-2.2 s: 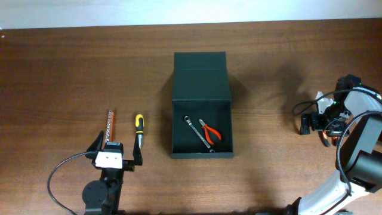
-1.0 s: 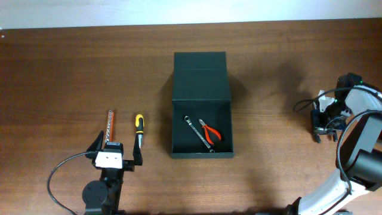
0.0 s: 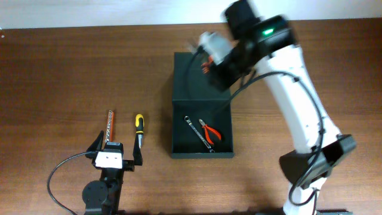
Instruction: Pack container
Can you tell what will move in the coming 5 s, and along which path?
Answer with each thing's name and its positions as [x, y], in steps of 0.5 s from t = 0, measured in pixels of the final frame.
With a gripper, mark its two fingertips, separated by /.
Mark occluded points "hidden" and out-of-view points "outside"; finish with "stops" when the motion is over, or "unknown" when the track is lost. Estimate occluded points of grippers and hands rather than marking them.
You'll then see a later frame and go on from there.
orange and black long-nose pliers: [214, 69] [203, 107] [207, 122] [208, 125] stops
robot's right gripper: [213, 82]/[213, 82] [203, 115]/[203, 115] [209, 131]/[209, 131] [210, 139]/[213, 135] [200, 140]/[216, 120] [219, 77]/[249, 58] [320, 57]/[365, 59] [307, 87]/[340, 89] [294, 97]/[323, 96] stops

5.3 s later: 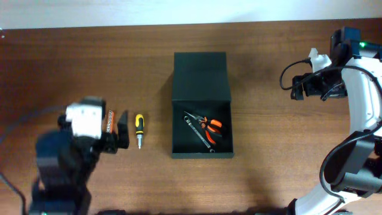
robot's left gripper: [92, 106]/[131, 112] [108, 101]/[140, 101] [116, 108]/[147, 107] [118, 105]/[148, 104] [124, 111]/[152, 109] [130, 112]/[157, 110] [119, 122]/[147, 119] [125, 127]/[152, 124] [126, 127]/[152, 123] [126, 124]/[153, 121] [127, 128]/[153, 125]

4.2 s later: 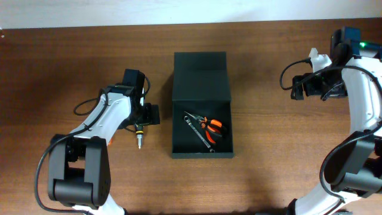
robot's left gripper: [126, 124]/[153, 121] [127, 128]/[153, 124] [126, 128]/[152, 125] [123, 128]/[149, 125] [126, 127]/[151, 123] [126, 125]/[152, 122] [124, 127]/[150, 124] [124, 127]/[150, 124] [128, 126]/[146, 124] [132, 124]/[142, 123] [133, 126]/[141, 126]

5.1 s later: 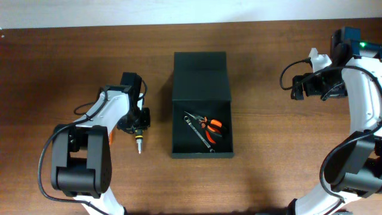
yellow and black screwdriver: [139, 134] [161, 126] [182, 118] [196, 115] [199, 122] [204, 125] [194, 127] [184, 128] [181, 128] stops
robot's left gripper: [133, 129]/[141, 128] [142, 106]/[149, 106] [187, 106]/[195, 108] [198, 104]/[205, 107] [200, 115]/[207, 118] [202, 121]/[210, 125] [203, 111]/[217, 118] [194, 81]/[221, 94] [121, 66]/[154, 67] [80, 75]/[118, 68] [80, 120]/[114, 110]

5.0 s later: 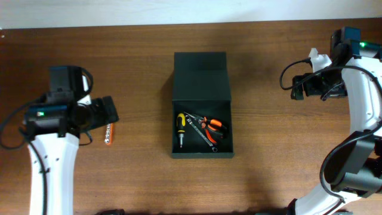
robot's left gripper: [80, 120]/[114, 110] [92, 120]/[123, 115] [93, 119]/[122, 116] [81, 123]/[109, 120] [85, 119]/[113, 116] [93, 125]/[120, 123] [93, 123]/[120, 121] [95, 128]/[121, 126] [94, 126]/[121, 124] [100, 125]/[115, 124] [104, 124]/[112, 124]

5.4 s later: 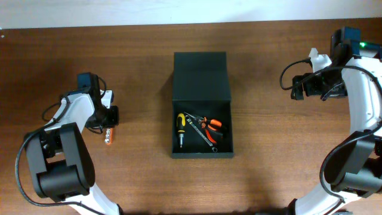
orange socket rail: [109, 127] [108, 117] [126, 73] [197, 100] [204, 123] [203, 132] stops
robot's left gripper: [105, 124]/[110, 124] [107, 123]/[110, 122] [127, 72]/[131, 72] [206, 101]/[209, 103] [205, 123]/[207, 125] [202, 129]/[207, 133] [207, 104]/[223, 120] [166, 42]/[196, 59] [113, 41]/[148, 47] [79, 61]/[111, 53] [107, 84]/[131, 73]
robot's right gripper: [293, 97]/[322, 96] [293, 97]/[322, 95] [293, 97]/[322, 96] [293, 97]/[322, 95] [293, 97]/[322, 96] [293, 97]/[322, 96] [293, 97]/[322, 96] [293, 97]/[322, 96] [293, 97]/[322, 96] [293, 97]/[322, 95] [276, 78]/[298, 79]

